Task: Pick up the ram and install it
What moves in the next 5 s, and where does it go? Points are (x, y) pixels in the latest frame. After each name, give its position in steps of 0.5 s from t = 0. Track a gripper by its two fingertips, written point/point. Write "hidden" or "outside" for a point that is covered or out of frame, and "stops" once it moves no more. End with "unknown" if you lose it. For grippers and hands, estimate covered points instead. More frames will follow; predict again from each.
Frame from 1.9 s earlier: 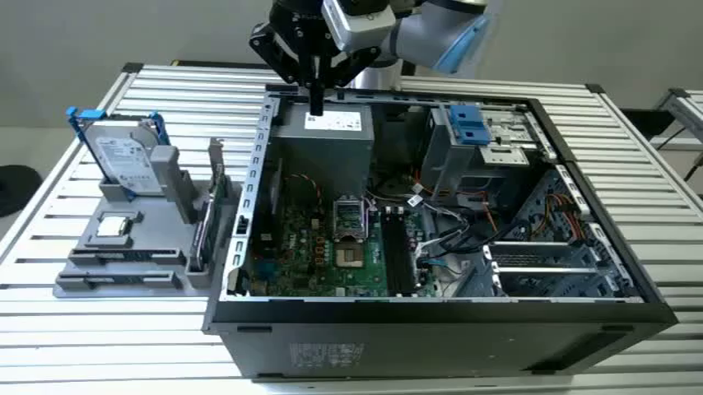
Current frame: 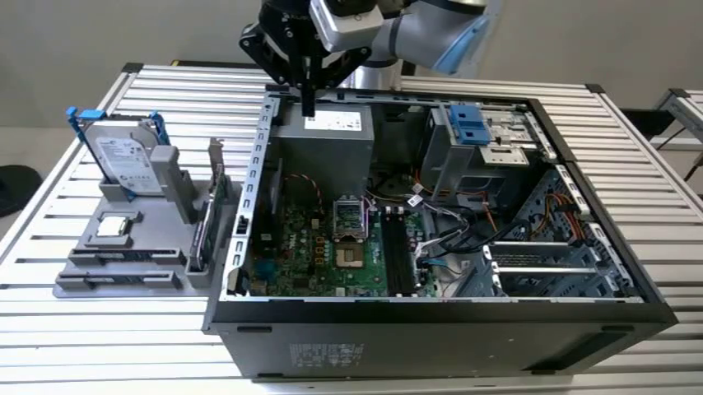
gripper: (312, 112)/(312, 112) (298, 112)/(298, 112) (282, 112)/(282, 112) (269, 112)/(269, 112) (263, 112)/(263, 112) (258, 112)/(258, 112) (250, 112)/(250, 112) (238, 113)/(238, 113) (223, 114)/(223, 114) (208, 114)/(208, 114) (194, 114)/(194, 114)

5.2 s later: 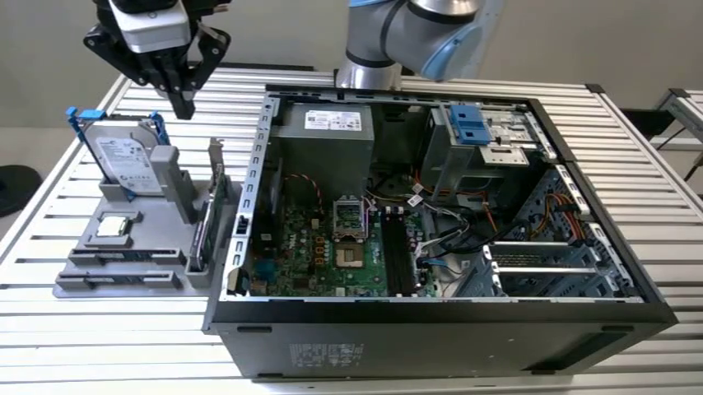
gripper: (188, 114)/(188, 114) (175, 114)/(175, 114) (161, 114)/(161, 114) (148, 114)/(148, 114) (136, 114)/(136, 114) (123, 114)/(123, 114) (112, 114)/(112, 114) (101, 114)/(101, 114) (94, 114)/(94, 114) stops

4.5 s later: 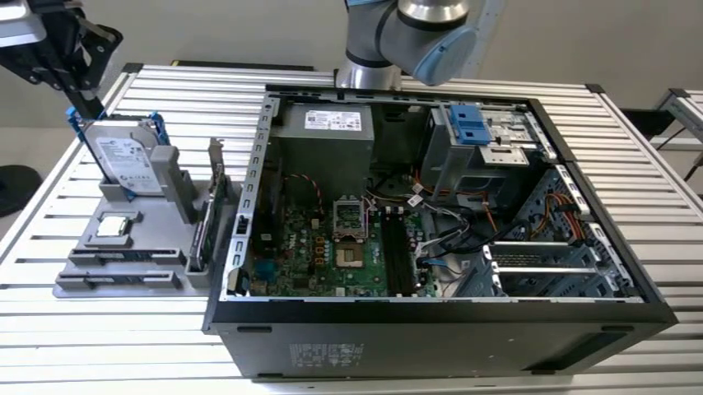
gripper: (93, 114)/(93, 114) (94, 115)/(94, 115) (96, 117)/(96, 117) (95, 119)/(95, 119) (94, 122)/(94, 122) (92, 126)/(92, 126) (90, 130)/(90, 130) (88, 134)/(88, 134) (86, 137)/(86, 137) (85, 141)/(85, 141) (84, 144)/(84, 144)

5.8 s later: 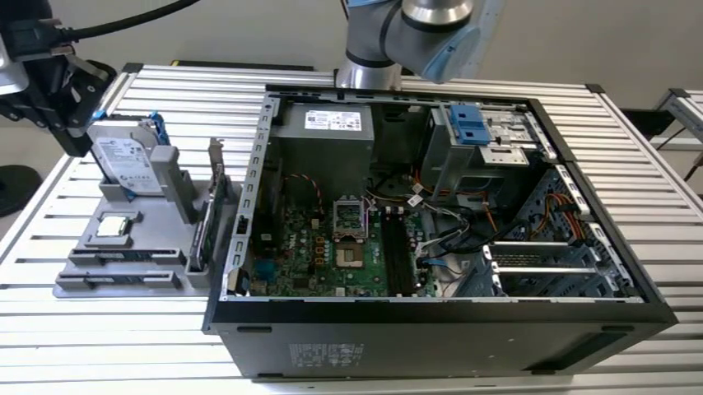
gripper: (81, 150)/(81, 150) (80, 154)/(80, 154) (78, 158)/(78, 158) (77, 161)/(77, 161) stops

